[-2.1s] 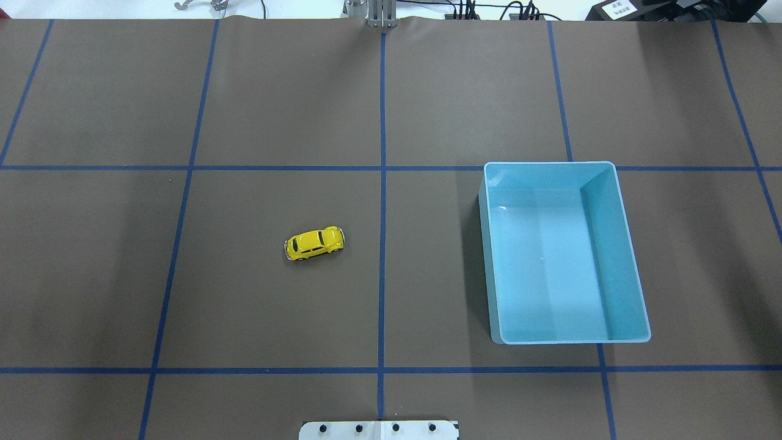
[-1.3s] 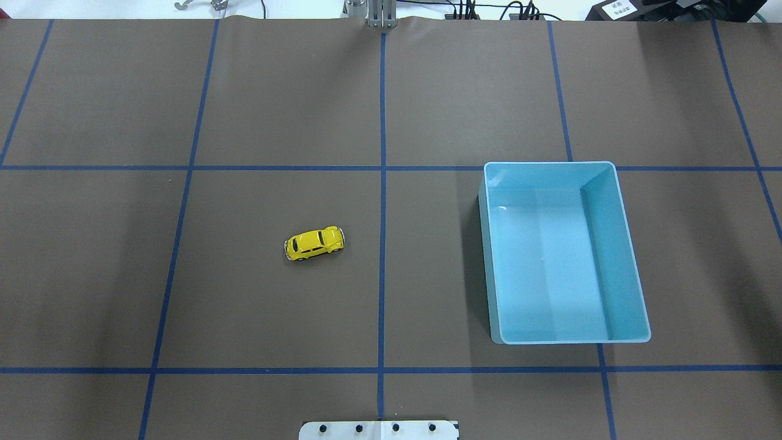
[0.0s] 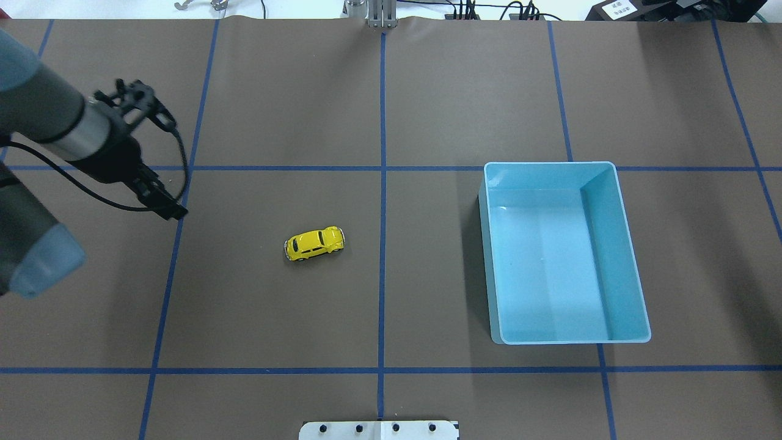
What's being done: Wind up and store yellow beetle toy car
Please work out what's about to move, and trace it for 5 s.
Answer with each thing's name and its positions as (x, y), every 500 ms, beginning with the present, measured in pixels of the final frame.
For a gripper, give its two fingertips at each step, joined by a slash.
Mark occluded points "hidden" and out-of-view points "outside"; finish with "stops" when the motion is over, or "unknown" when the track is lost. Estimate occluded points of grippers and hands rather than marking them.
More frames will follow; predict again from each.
yellow beetle toy car: (314, 243) (314, 243) (314, 243) (314, 243) hidden hidden hidden (314, 243) hidden hidden (289, 231)
robot's left gripper: (157, 183)/(182, 216) (245, 213)/(262, 253) (255, 211)/(261, 255) (272, 209)/(280, 251) (306, 209)/(318, 245) (323, 219)/(334, 255) (324, 215)/(334, 251) (327, 222)/(336, 256) (331, 230)/(337, 252) (330, 224)/(334, 247) (284, 215)/(283, 240)

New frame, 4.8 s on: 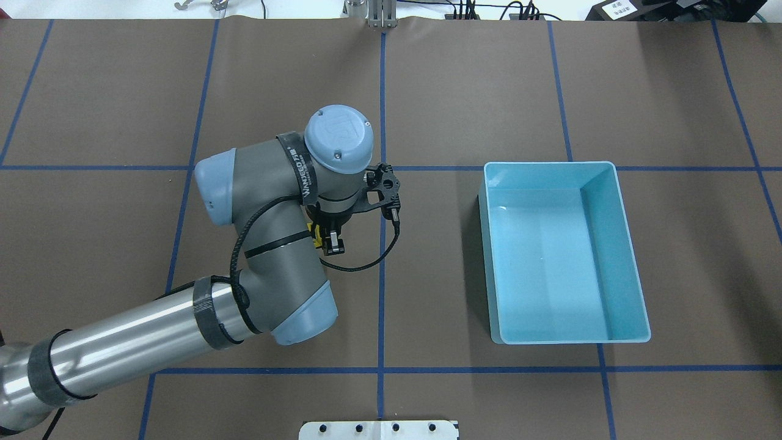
yellow beetle toy car: (313, 235) (259, 227) (217, 227) (211, 230) (211, 234) (213, 235) (209, 235) (204, 236) (196, 238) (185, 240) (173, 242)
robot's left gripper: (309, 220)/(311, 244) (259, 212)/(256, 237) (236, 217)/(232, 241) (229, 221)/(224, 244) (231, 223)/(226, 246) (233, 224)/(228, 247) (231, 225)/(226, 248) (225, 226)/(220, 249) (214, 228)/(209, 251) (204, 230)/(199, 253) (195, 231)/(189, 254)

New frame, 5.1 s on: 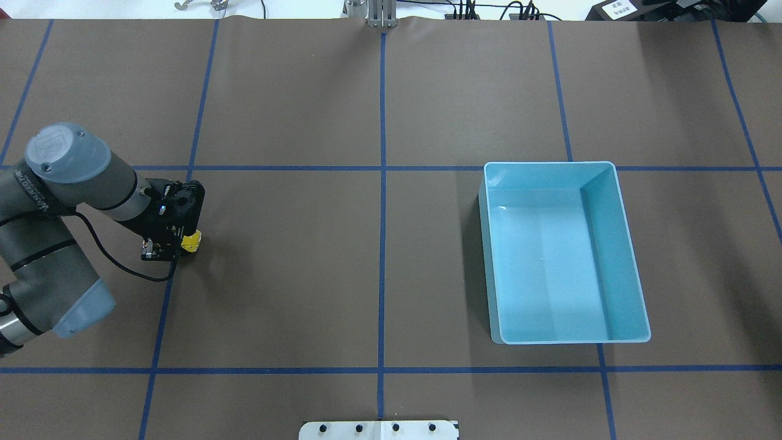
yellow beetle toy car: (172, 242) (162, 243) (148, 244) (133, 245) (120, 246) (105, 247) (91, 247) (74, 242) (59, 234) (69, 207) (112, 183)
robot's left gripper: (194, 231)/(188, 254) (185, 233)/(179, 256) (171, 233)/(165, 255) (155, 236)/(147, 258) (142, 236)/(134, 259) (128, 238)/(119, 260) (117, 240)/(107, 262) (99, 236)/(88, 258) (84, 232)/(74, 254) (96, 193)/(88, 217) (178, 178)/(173, 201)

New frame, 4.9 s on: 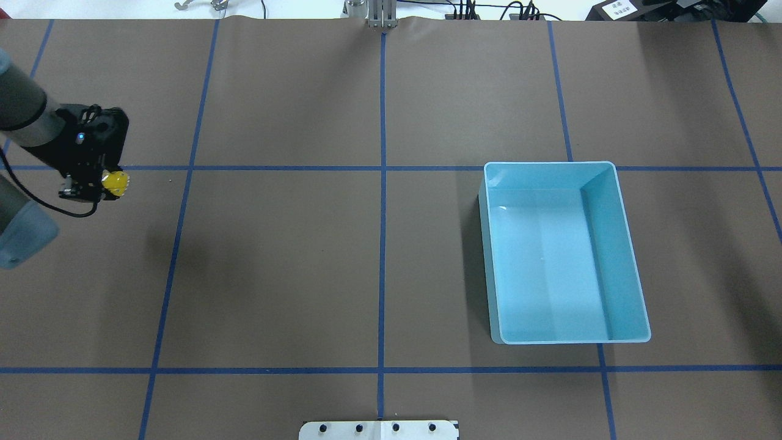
yellow beetle toy car: (99, 182) (184, 190) (197, 192) (190, 199) (189, 203) (189, 205) (187, 207) (183, 209) (178, 210) (172, 211) (166, 212)
robot's left gripper: (164, 175)/(158, 198) (214, 183)/(207, 206) (217, 184)/(211, 206) (210, 192)/(205, 214) (209, 197)/(203, 219) (209, 199)/(204, 221) (207, 201)/(202, 222) (202, 204)/(196, 226) (197, 206)/(191, 227) (192, 208)/(185, 230) (184, 209)/(177, 230)

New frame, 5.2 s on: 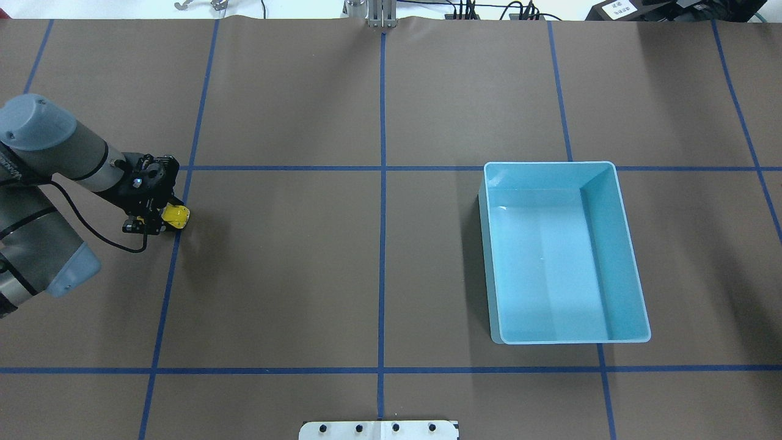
yellow beetle toy car: (164, 213) (157, 213) (149, 214) (142, 213) (141, 213) (201, 224) (324, 244) (416, 259) (446, 265) stops
robot's left gripper: (181, 209)/(174, 230) (176, 210)/(169, 231) (171, 208)/(163, 230) (163, 208)/(154, 229) (157, 209)/(148, 231) (141, 181)/(127, 221) (102, 159)/(95, 200) (22, 135)/(42, 167) outside outside outside
robot's right gripper: outside outside outside outside outside outside outside outside outside (746, 161)/outside (634, 133)/(687, 118)

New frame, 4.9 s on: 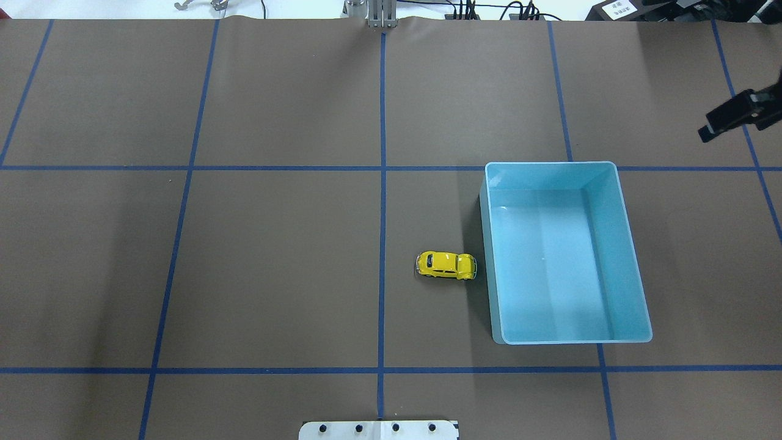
yellow beetle toy car: (446, 265) (446, 265) (446, 265) (446, 265) (446, 265) (446, 265) (446, 265) (446, 265) (446, 265) (435, 259) (416, 248)
robot's right gripper: (653, 132)/(706, 118) (517, 194)/(561, 157) (468, 239)/(483, 185) (442, 266)/(446, 217) (442, 289)/(444, 241) (447, 290)/(448, 243) (447, 287)/(448, 241) (446, 288)/(447, 242) (448, 289)/(449, 245) (445, 281)/(446, 258) (420, 263)/(422, 241)

